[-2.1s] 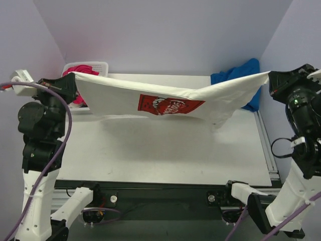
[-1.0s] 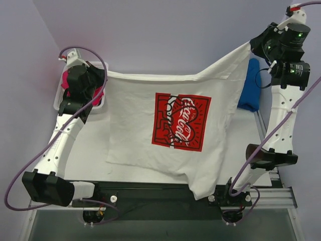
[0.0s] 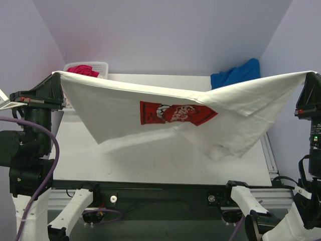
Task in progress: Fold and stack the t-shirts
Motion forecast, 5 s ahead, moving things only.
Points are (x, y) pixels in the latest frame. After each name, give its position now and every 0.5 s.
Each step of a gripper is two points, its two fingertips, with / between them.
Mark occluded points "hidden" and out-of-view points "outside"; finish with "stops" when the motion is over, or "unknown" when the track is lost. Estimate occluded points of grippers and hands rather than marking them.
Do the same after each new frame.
white t-shirt with red print: (183, 113) (182, 121) (175, 125) (166, 127) (164, 126) stops
robot's left gripper: (57, 70)/(57, 70) (78, 59)/(78, 59) (115, 95)/(115, 95) (119, 79)/(119, 79) (112, 79)/(113, 78) (108, 76)/(115, 71) (108, 102)/(116, 96) (101, 138)/(106, 134) (94, 156)/(97, 153) (97, 158)/(100, 154) (98, 153)/(98, 153)
robot's right gripper: (314, 70)/(317, 70) (304, 40)/(307, 40) (224, 64)/(225, 65) (211, 62)/(212, 62) (207, 62)/(214, 66) (214, 61)/(223, 67) (200, 102)/(212, 107) (199, 143)/(212, 147) (194, 151)/(206, 153) (194, 152)/(206, 154) (195, 155)/(208, 158)

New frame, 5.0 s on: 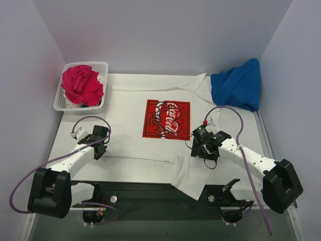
white t-shirt with red print: (162, 126) (162, 126) (162, 126) (162, 126) (162, 126) (162, 124) (162, 124) (161, 125) (161, 120) stops
robot's left gripper: (98, 153)/(98, 153) (98, 149)/(98, 149) (100, 148)/(100, 148) (100, 148)/(100, 148) (101, 148)/(101, 148) (98, 142)/(98, 142) (93, 144)/(93, 144) (91, 147)/(91, 147) (92, 131)/(92, 131) (95, 128)/(95, 128) (100, 122)/(100, 122)
robot's right gripper: (195, 156)/(208, 158) (197, 171)/(211, 172) (199, 182)/(211, 182) (199, 186)/(207, 185) (201, 184)/(202, 184) (205, 170)/(206, 170) (219, 162)/(220, 163) (222, 160)/(223, 160) (221, 137)/(222, 137) (214, 122)/(215, 122) (208, 119)/(210, 120)

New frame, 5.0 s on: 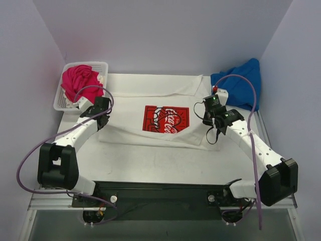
robot's left gripper: (101, 122)/(101, 122) (106, 119)/(106, 119) (100, 120)/(107, 113) (100, 125)/(109, 117) (102, 139)/(110, 132) (102, 142)/(106, 137) (100, 148)/(104, 144) (99, 145)/(103, 141) stops
robot's right gripper: (208, 120)/(210, 120) (209, 117)/(211, 117) (210, 110)/(217, 113) (199, 125)/(207, 126) (195, 133)/(201, 135) (193, 134)/(200, 136) (189, 137)/(193, 138) (185, 122)/(186, 123) (175, 112)/(182, 112) (181, 116)/(188, 117) (177, 115)/(183, 115)

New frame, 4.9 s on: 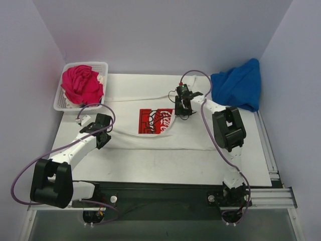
white t-shirt with red print: (159, 120) (159, 120) (159, 120) (158, 120) (158, 121) (162, 124) (163, 132) stops
robot's left gripper: (100, 144)/(104, 140) (100, 144)/(104, 140) (101, 142)/(105, 138) (100, 143)/(104, 140) (100, 143)/(103, 139) (105, 146)/(107, 143) (104, 158)/(106, 154) (105, 150)/(109, 146) (121, 153)/(126, 150) (122, 147)/(127, 145) (112, 157)/(118, 154)
robot's right gripper: (178, 114)/(184, 115) (169, 114)/(174, 114) (182, 117)/(187, 118) (198, 135)/(203, 136) (204, 141)/(207, 143) (208, 149)/(210, 151) (222, 158)/(224, 160) (203, 139)/(209, 140) (178, 148)/(184, 147) (171, 144)/(176, 143) (176, 134)/(181, 134)

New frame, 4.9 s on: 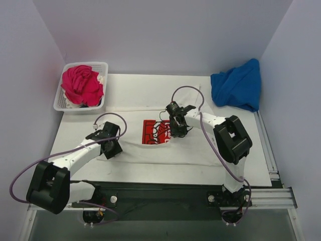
white t-shirt with red print: (162, 133) (163, 131) (164, 131) (164, 131) (164, 132) (163, 133) (162, 133) (163, 135) (165, 137) (165, 138) (164, 140)
robot's left gripper: (114, 155)/(120, 152) (109, 159)/(115, 156) (113, 151)/(119, 148) (113, 153)/(119, 150) (112, 155)/(118, 151) (108, 161)/(114, 157) (107, 160)/(113, 157) (104, 166)/(111, 162) (104, 164)/(111, 160) (107, 159)/(113, 155) (104, 165)/(110, 160)
robot's right gripper: (175, 136)/(180, 135) (177, 132)/(181, 132) (187, 123)/(192, 124) (199, 121)/(204, 122) (207, 120)/(211, 122) (206, 122)/(210, 124) (204, 138)/(208, 139) (206, 148)/(209, 149) (208, 152)/(212, 153) stops

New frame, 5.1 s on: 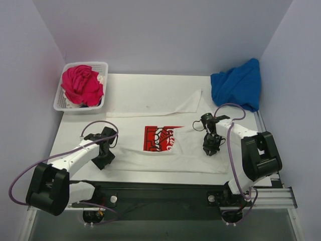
robot's left gripper: (103, 168)/(109, 163) (99, 151)/(105, 146) (102, 132)/(106, 127) (107, 123)/(111, 118) (109, 117)/(112, 113) (110, 114)/(110, 114) (108, 110)/(108, 110) (109, 111)/(109, 111) stops
robot's right gripper: (208, 154)/(211, 155) (212, 154)/(215, 155) (210, 144)/(214, 145) (209, 143)/(212, 144) (208, 145)/(211, 146) (207, 143)/(210, 144) (209, 102)/(213, 104) (202, 93)/(206, 95) (199, 87)/(205, 90) (201, 90)/(203, 91) (203, 92)/(204, 92)

